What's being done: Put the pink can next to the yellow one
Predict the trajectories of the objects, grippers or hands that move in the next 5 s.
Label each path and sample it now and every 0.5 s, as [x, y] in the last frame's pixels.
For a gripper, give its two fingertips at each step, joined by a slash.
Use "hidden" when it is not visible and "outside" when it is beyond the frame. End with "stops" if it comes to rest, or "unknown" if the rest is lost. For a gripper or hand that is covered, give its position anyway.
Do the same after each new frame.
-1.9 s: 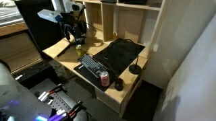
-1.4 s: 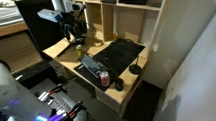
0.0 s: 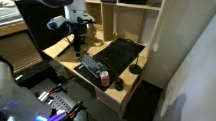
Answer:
gripper: [79, 56]/[79, 49] [85, 59]/[86, 51] [89, 67]/[91, 59] [93, 70]/[97, 61] [97, 73]/[102, 64] [99, 73]/[104, 65] [101, 75]/[105, 66] [99, 76]/[104, 67] [98, 76]/[103, 68] [98, 78]/[103, 69] [99, 79]/[105, 71]

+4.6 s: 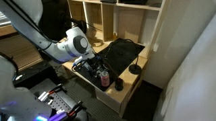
gripper: [98, 78]/[104, 70] [99, 79]/[105, 71] [99, 79]/[105, 71] [99, 79]/[105, 70] [99, 77]/[105, 68] [99, 78]/[105, 70] [99, 78]/[105, 70] [99, 78]/[105, 70] [100, 78]/[106, 69] [101, 79]/[107, 70] [102, 78]/[108, 70]

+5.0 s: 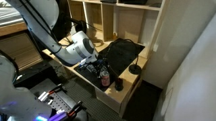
pink can: [105, 79] [105, 79] [105, 79] [104, 77] [97, 69] [88, 60] [79, 51] [74, 51] [70, 51] [68, 50] [67, 49]
gripper: [102, 78]/[108, 70] [101, 81]/[108, 73] [103, 81]/[108, 74] [102, 80]/[107, 74] [97, 69]/[100, 62] [97, 65]/[100, 57] [78, 53]/[78, 46] [72, 51]/[71, 44] [69, 52]/[67, 47] [68, 51]/[67, 47] [66, 47]/[65, 44]

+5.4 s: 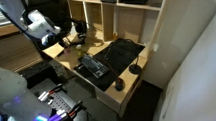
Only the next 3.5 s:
pink can: [66, 48] [67, 48] [68, 48] [70, 48] [72, 49] stops
gripper: [67, 48]/[65, 44] [68, 47]/[67, 44] [70, 48]/[68, 45] [71, 48]/[69, 45] [72, 48]/[71, 45] [74, 49]/[72, 46] [72, 49]/[70, 46] [72, 50]/[70, 46]

